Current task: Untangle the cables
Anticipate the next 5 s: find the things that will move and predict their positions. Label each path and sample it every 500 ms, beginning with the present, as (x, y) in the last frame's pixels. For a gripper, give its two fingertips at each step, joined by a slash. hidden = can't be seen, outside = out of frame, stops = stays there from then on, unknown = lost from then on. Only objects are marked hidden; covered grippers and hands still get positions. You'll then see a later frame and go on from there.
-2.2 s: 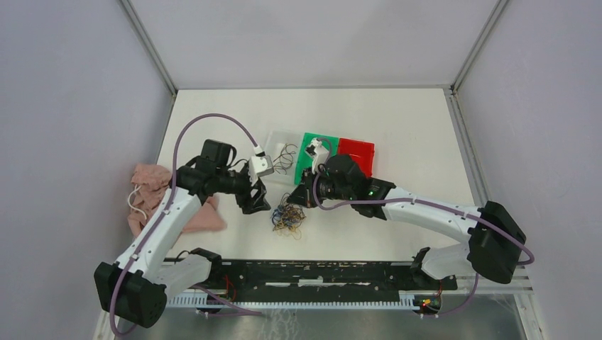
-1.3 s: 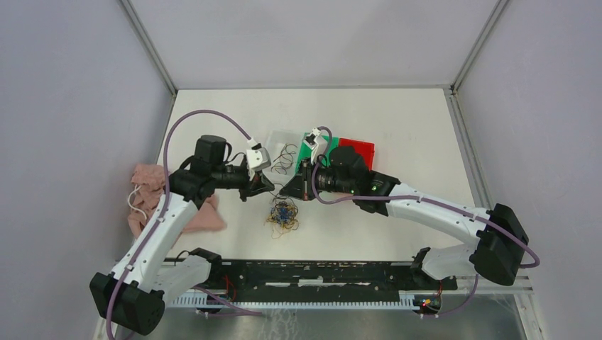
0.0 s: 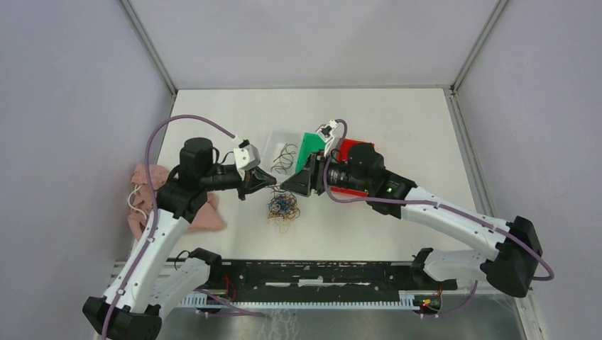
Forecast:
brown cable: (281, 199) (277, 207) (277, 199) (274, 195) (273, 187) (273, 180) (270, 170) (262, 152) (235, 126) (210, 112) (188, 109)
brown cable: (283, 207) (278, 219) (277, 209) (280, 224) (281, 228) (281, 228) (280, 229) (279, 228) (274, 219) (277, 217) (284, 221)
blue cable: (281, 205) (277, 220) (274, 207) (282, 225) (284, 231) (283, 230) (281, 232) (282, 230) (277, 214) (275, 209) (283, 208)
yellow cable: (284, 214) (279, 224) (279, 216) (284, 230) (285, 236) (283, 236) (283, 237) (284, 235) (285, 219) (286, 215) (293, 216)
robot's left gripper: (276, 181)/(276, 181) (277, 178)/(277, 178) (278, 177)/(278, 177) (277, 166)/(277, 166) (271, 148)/(271, 148) (267, 126)/(267, 126) (266, 115)/(266, 115) (253, 93)/(253, 93) (210, 51)/(210, 51) (160, 18)/(160, 18) outside
robot's right gripper: (281, 185)/(289, 181) (282, 185)/(296, 181) (266, 186)/(281, 182) (270, 189)/(283, 187) (289, 207)/(302, 205) (292, 199)/(307, 191) (265, 202)/(277, 186) (259, 203)/(269, 194) (266, 208)/(277, 200) (277, 216)/(288, 209) (288, 223)/(299, 216)

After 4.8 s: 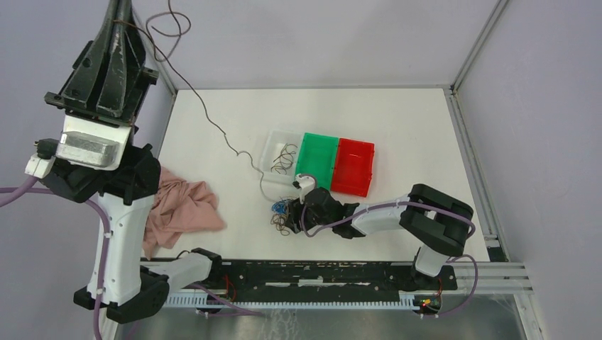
brown cable: (199, 101) (166, 127) (238, 116) (266, 122) (270, 119) (276, 120) (277, 141) (279, 151) (280, 157) stops
brown cable: (280, 220) (291, 223) stops
yellow cable: (290, 216) (300, 216) stops
robot's left gripper: outside outside (242, 43)/(242, 43) (265, 74)/(265, 74) (265, 67)/(265, 67) (271, 67)/(271, 67) (289, 102)/(289, 102) (285, 125)/(285, 125) (285, 134)/(285, 134) (282, 139)/(284, 148) (285, 120)/(290, 139)
robot's right gripper: (286, 223)/(297, 216) (293, 225)/(306, 218) (303, 217)/(316, 210) (315, 212)/(331, 205) (318, 213)/(333, 206) (320, 212)/(336, 206) (321, 211)/(337, 206) (324, 203)/(341, 198) (330, 200)/(347, 195) stops

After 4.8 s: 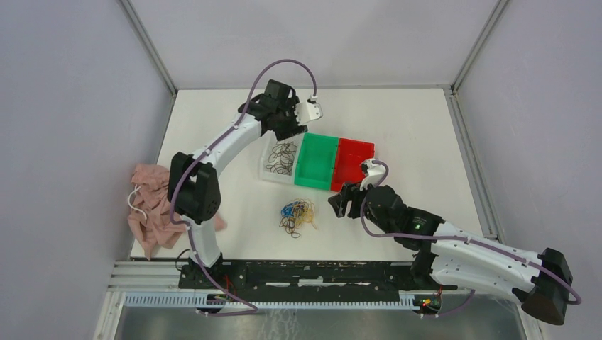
brown cable: (293, 221) (293, 221) (293, 221) (293, 221) (293, 221) (293, 221) (293, 219) (294, 212) (295, 207) stops
blue cable: (290, 209) (290, 209) (290, 209) (290, 209) (290, 209) (290, 209) (290, 209) (288, 207) (288, 209) (290, 216) (290, 223)
robot's left gripper: (285, 117)/(290, 134) (281, 152)/(283, 165) (282, 139)/(286, 160) (275, 138)/(280, 165) (276, 205)/(276, 228) (285, 215)/(284, 233) (280, 213)/(280, 217) (284, 202)/(284, 202) (286, 193)/(286, 193) (289, 188)/(289, 188) (290, 185)/(290, 185)
robot's right gripper: (329, 198)/(347, 194) (330, 200)/(347, 195) (330, 201)/(347, 196) (313, 207)/(331, 200) (304, 211)/(318, 207) (308, 207)/(317, 205) (311, 207)/(317, 206) (312, 206)/(321, 204) (298, 194)/(315, 186) (290, 196)/(307, 188) (287, 194)/(303, 188)

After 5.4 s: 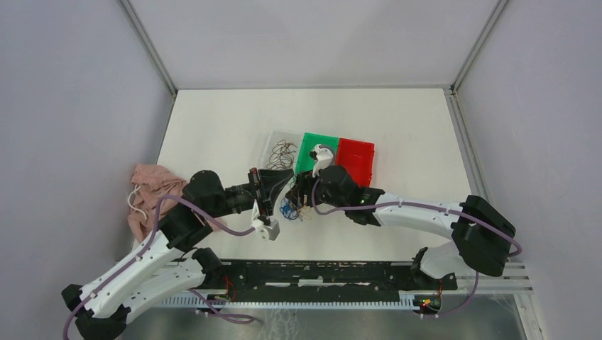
brown cable: (295, 197) (298, 175) (303, 145) (298, 105) (272, 77) (286, 77) (289, 80) (279, 78) (267, 80) (274, 69) (285, 96)
blue cable: (290, 210) (295, 213) (298, 211) (299, 208) (290, 203) (280, 208) (282, 215) (282, 219) (287, 223) (297, 221) (308, 223)
yellow cable: (301, 210) (308, 212) (311, 211) (308, 204) (284, 190) (280, 205) (288, 210) (290, 221) (300, 237) (308, 239) (318, 239)
robot's left gripper: (294, 173)/(294, 173) (293, 140)/(293, 140) (287, 99)/(287, 99) (275, 45)/(275, 45) outside (268, 1)/(268, 1) (272, 5)/(272, 5) outside outside outside (261, 15)/(261, 15)
robot's right gripper: (287, 194)/(301, 189) (297, 204)/(311, 200) (304, 213)/(320, 209) (305, 218)/(323, 212) (311, 222)/(326, 217) (298, 208)/(316, 197) (269, 184)/(284, 171) (269, 198)/(275, 194) (283, 221)/(291, 217) (290, 224)/(303, 218) (297, 218)/(313, 209)

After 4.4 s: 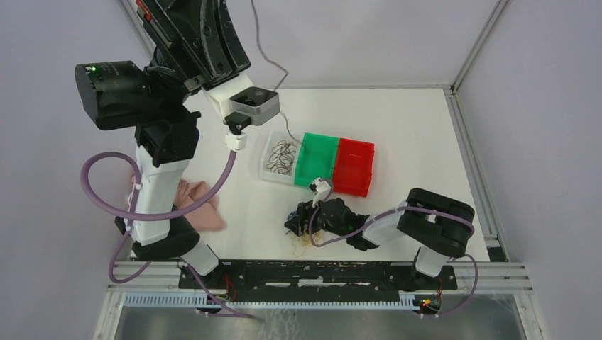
brown cable: (271, 62) (282, 89) (292, 116) (288, 119) (280, 122) (277, 138) (280, 152) (282, 157) stops
blue cable: (293, 221) (305, 222) (314, 224) stops
yellow cable: (305, 239) (315, 239) (324, 239) stops
robot's left gripper: outside outside (292, 68)/(292, 68) (280, 78)/(280, 78) (263, 62)/(263, 62) (267, 91)/(267, 91) (270, 135)/(270, 135) (276, 136)/(276, 136) (282, 140)/(282, 140) (285, 140)/(287, 148) (282, 125)/(290, 148)
robot's right gripper: (286, 223)/(299, 217) (301, 225)/(316, 217) (294, 206)/(311, 196) (305, 198)/(324, 190) (312, 195)/(332, 188) (317, 195)/(337, 188) (320, 193)/(341, 188) (325, 194)/(346, 190) (329, 194)/(350, 191) (331, 194)/(352, 191) (330, 200)/(351, 195)

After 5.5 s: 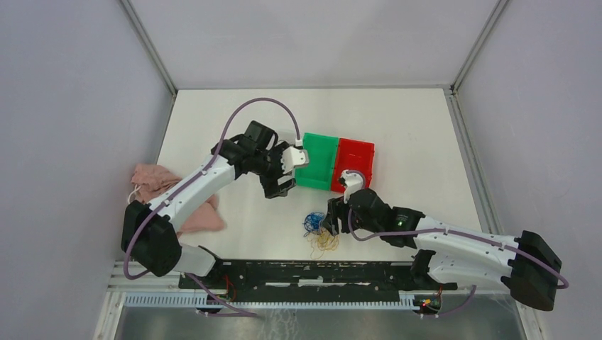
blue cable: (315, 223) (308, 220) (300, 218) (292, 220) (286, 221) (287, 215) (298, 221) (304, 223) (303, 220) (300, 216) (298, 213)
yellow cable: (324, 239) (317, 235) (311, 230) (303, 227) (297, 226) (296, 222) (309, 240) (314, 248) (311, 244) (307, 239) (303, 234)
robot's left gripper: (282, 171)/(287, 194) (283, 181)/(287, 200) (288, 184)/(290, 199) (288, 189)/(288, 199) (291, 196)/(291, 204) (291, 192)/(291, 193) (288, 180)/(288, 180) (286, 194)/(286, 204) (287, 199)/(287, 210) (290, 193)/(291, 208) (301, 200)/(302, 218)
robot's right gripper: (322, 223)/(338, 216) (326, 229)/(327, 228) (307, 210)/(308, 210) (297, 211)/(298, 211) (291, 208)/(292, 207) (288, 206)/(289, 205) (299, 212)/(303, 207) (317, 218)/(328, 212) (326, 238)/(336, 232) (322, 230)/(322, 230) (307, 210)/(307, 210)

